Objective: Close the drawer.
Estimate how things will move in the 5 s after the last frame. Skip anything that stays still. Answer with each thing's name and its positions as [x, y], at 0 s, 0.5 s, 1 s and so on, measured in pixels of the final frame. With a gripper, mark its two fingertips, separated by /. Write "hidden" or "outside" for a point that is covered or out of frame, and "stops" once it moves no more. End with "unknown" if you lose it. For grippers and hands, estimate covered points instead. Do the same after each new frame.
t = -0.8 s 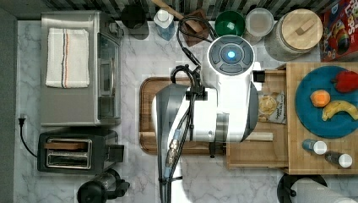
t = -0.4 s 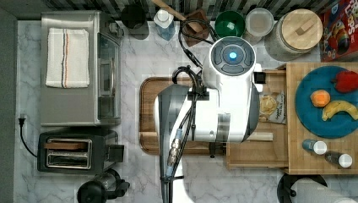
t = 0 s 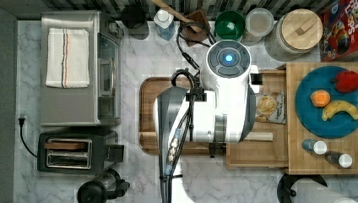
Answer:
wooden drawer with black handle: [257, 118] [257, 118] [257, 118] [257, 118] [257, 118] [261, 118] [276, 118] [294, 118] [307, 118] [312, 118] [312, 118]
gripper: [218, 101]/[209, 92] [213, 99]/[188, 88] [189, 101]/[173, 98] [181, 104]/[177, 103] [192, 116]/[188, 117] [210, 118]/[206, 118] [231, 118]/[227, 118] [251, 118]/[247, 119] [271, 116]/[266, 117] stops

